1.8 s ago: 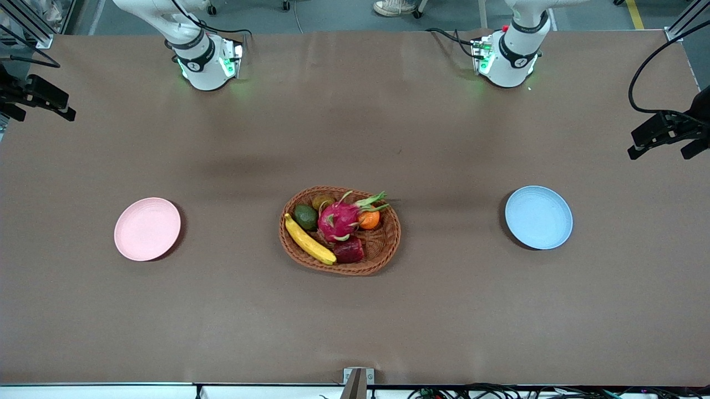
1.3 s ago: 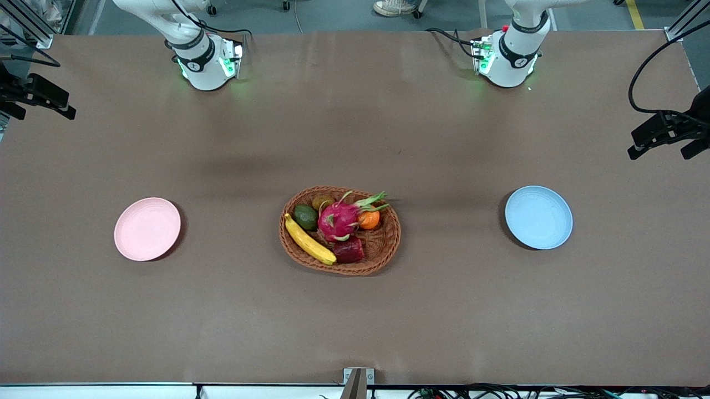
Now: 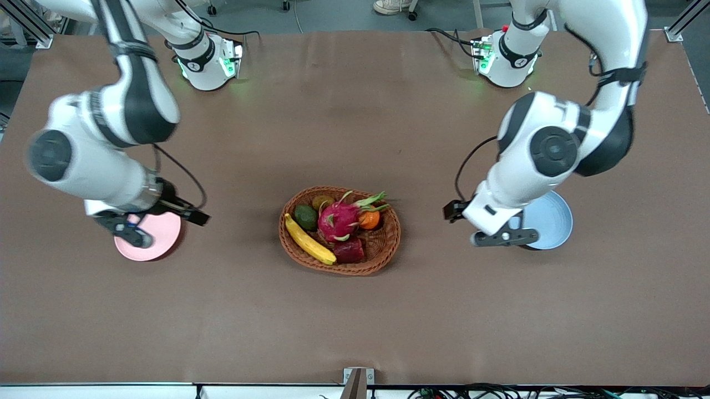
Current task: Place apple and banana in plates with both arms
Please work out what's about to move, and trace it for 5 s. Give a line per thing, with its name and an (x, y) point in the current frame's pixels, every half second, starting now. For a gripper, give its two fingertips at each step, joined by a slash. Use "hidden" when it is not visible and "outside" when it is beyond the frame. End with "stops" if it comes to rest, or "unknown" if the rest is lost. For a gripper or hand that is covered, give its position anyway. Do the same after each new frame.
yellow banana: (308, 242) (308, 242) (308, 242) (308, 242) (308, 242) (307, 242) (287, 232) (199, 236) (156, 234) (143, 232) (147, 225)
dark red apple: (348, 250) (348, 250) (348, 250) (348, 250) (348, 250) (350, 251) (351, 253) (350, 254) (352, 257) (378, 254) (450, 243)
robot's left gripper: (453, 220)/(490, 218) (392, 242)/(425, 235) (364, 261)/(392, 250) (348, 260)/(373, 248) (344, 259)/(369, 248) (342, 256)/(367, 246) (341, 257)/(365, 246) (342, 257)/(361, 249) (339, 262)/(359, 254) (363, 259)/(385, 249) (446, 247)/(468, 238)
robot's right gripper: (176, 202)/(204, 219) (243, 205)/(264, 227) (272, 205)/(290, 223) (281, 211)/(293, 223) (287, 215)/(291, 220) (286, 217)/(289, 219) (261, 205)/(265, 207) (164, 217)/(168, 219) (106, 219)/(109, 220) (112, 217)/(115, 218) (104, 215)/(116, 219)

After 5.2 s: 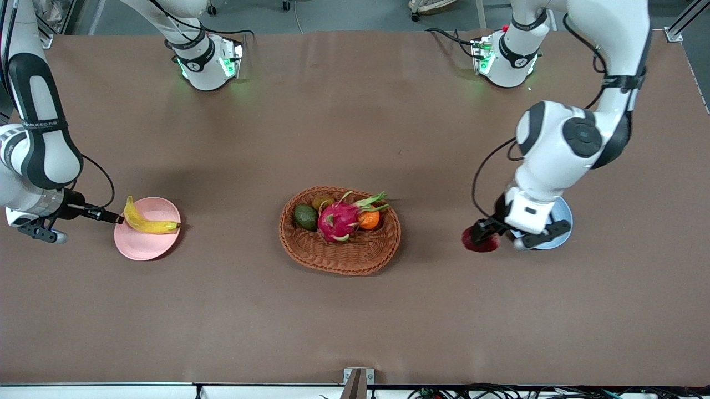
dark red apple: (480, 238) (524, 228) (537, 222) (540, 219) (540, 222) (540, 225) stops
robot's left gripper: (476, 243)/(498, 234) (525, 230)/(546, 223) (541, 226)/(561, 219) (536, 223)/(556, 216) (534, 223)/(558, 214) (545, 222)/(572, 213) (581, 200)/(615, 194) (626, 180)/(669, 177) (641, 167)/(689, 166) stops
robot's right gripper: (103, 214)/(120, 220) (79, 213)/(108, 218) (59, 204)/(98, 205) (50, 201)/(91, 202) (45, 184)/(88, 185) (42, 161)/(86, 161) (30, 139)/(75, 139) (28, 128)/(74, 129) (26, 119)/(73, 119) stops

